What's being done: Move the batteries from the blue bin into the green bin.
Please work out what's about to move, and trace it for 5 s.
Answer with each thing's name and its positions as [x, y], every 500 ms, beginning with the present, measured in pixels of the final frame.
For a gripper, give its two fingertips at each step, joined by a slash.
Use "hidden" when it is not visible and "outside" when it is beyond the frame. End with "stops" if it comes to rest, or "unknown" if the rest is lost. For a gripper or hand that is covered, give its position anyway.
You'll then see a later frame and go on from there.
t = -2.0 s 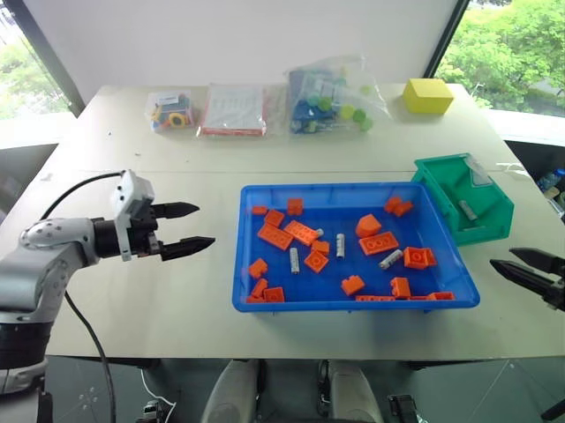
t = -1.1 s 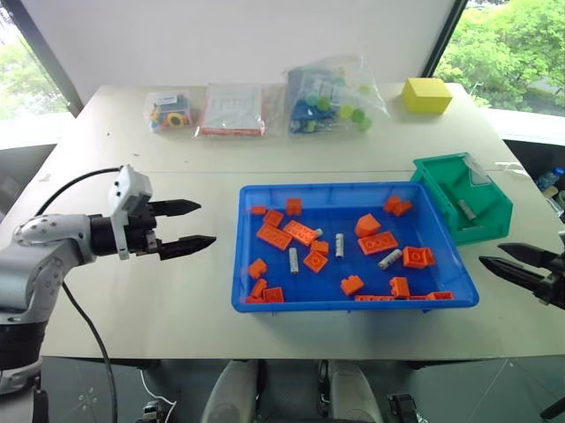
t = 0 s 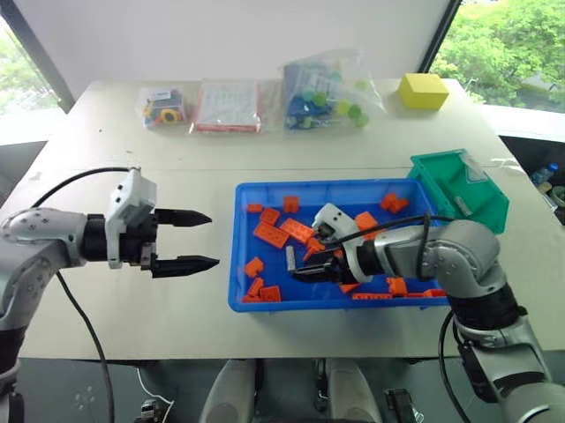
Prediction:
gray battery: [290, 258] [284, 259] [282, 259] [285, 260] [298, 264] [403, 184] [432, 186] hidden hidden hidden hidden
gray battery: [308, 234] [301, 234] hidden hidden hidden [303, 233] [299, 232] [298, 232] stops
long orange brick: [298, 230] [287, 228] [285, 227] [283, 227] [283, 227] [286, 227] [283, 227] [282, 226] [282, 226] [282, 226] [282, 211]
square orange brick: [313, 257] [307, 251] [309, 244] [311, 242] [315, 243] [318, 243] [314, 241] stops
small orange brick: [316, 245] [309, 239] hidden hidden hidden [321, 231] [317, 229] [316, 229] [316, 229] [316, 229] hidden
left gripper: [212, 220]/[220, 261] [213, 219]/[221, 260] [212, 216]/[220, 256] [214, 213]/[222, 254] [214, 209]/[222, 250] [225, 209]/[232, 250] [231, 202]/[238, 244] [230, 204]/[237, 246] [228, 210]/[236, 252] [221, 207]/[230, 249] [220, 203]/[229, 243]
right gripper: [305, 262]/[291, 275] [293, 252]/[280, 264] [285, 247]/[272, 259] [290, 245]/[270, 264] [290, 252]/[280, 262] [391, 170]/[386, 175] [448, 150]/[427, 165] [400, 170]/[375, 191] [311, 210]/[290, 235] [298, 214]/[281, 235] [294, 207]/[282, 221]

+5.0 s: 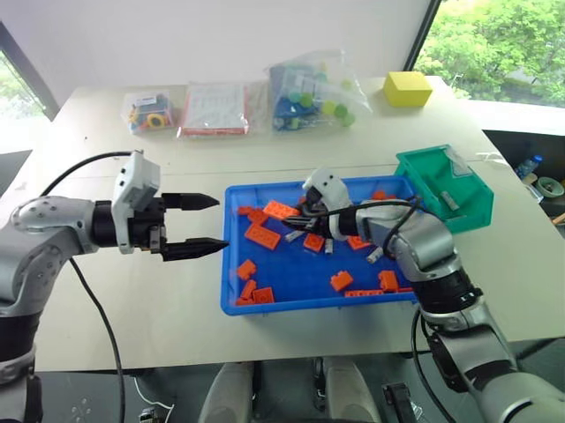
gray battery: [295, 234] [296, 235] [298, 239] [298, 239] [295, 242] [354, 189] [448, 149] hidden hidden hidden [461, 221]
gray battery: [328, 241] [329, 244] [330, 247] [330, 247] [333, 248] [340, 249] [338, 249] [338, 248] [341, 250] [342, 250] [347, 251]
long orange brick: [282, 211] [315, 282] [316, 286] stops
square orange brick: [313, 241] [314, 244] [314, 247] [314, 247] [318, 245] [322, 242] stops
small orange brick: [299, 204] [305, 210] [306, 211] [306, 211] [307, 210] [310, 209] [310, 209] [309, 209] [313, 210] stops
left gripper: [220, 203]/[229, 243] [224, 201]/[232, 241] [224, 197]/[232, 238] [222, 197]/[231, 239] [222, 192]/[232, 234] [230, 195]/[239, 237] [236, 197]/[244, 238] [239, 197]/[246, 238] stops
right gripper: [294, 207]/[282, 221] [324, 271]/[317, 293] [314, 210]/[306, 248] [300, 213]/[302, 251] [298, 232]/[298, 247] [358, 187]/[355, 195] [450, 154]/[437, 162] [413, 186]/[392, 198] [353, 232]/[338, 242] [351, 239]/[336, 249] [351, 249]/[336, 258]

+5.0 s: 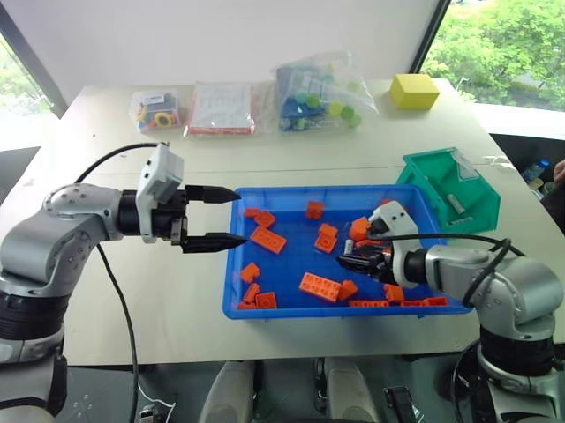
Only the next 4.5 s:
gray battery: [347, 251] [344, 248] [341, 244] [405, 216] [446, 197] [445, 197] [445, 197] [444, 197] stops
gray battery: hidden hidden hidden hidden [382, 260] [382, 260] [384, 263] [397, 255] [427, 220] [446, 199]
square orange brick: [325, 242] [314, 240] [303, 238] stops
left gripper: [241, 197]/[248, 240] [241, 194]/[249, 237] [242, 191]/[249, 234] [246, 190]/[253, 233] [248, 190]/[255, 232] [250, 193]/[257, 236] [249, 194]/[255, 237] [249, 193]/[255, 237] [252, 192]/[258, 235] [253, 191]/[260, 234]
right gripper: [351, 249]/[336, 258] [348, 245]/[337, 254] [344, 241]/[337, 249] [414, 202]/[405, 209] [451, 183]/[434, 195] [398, 230]/[398, 254] [386, 251]/[385, 274] [401, 242]/[394, 254] [443, 188]/[422, 203] [464, 156]/[437, 173]

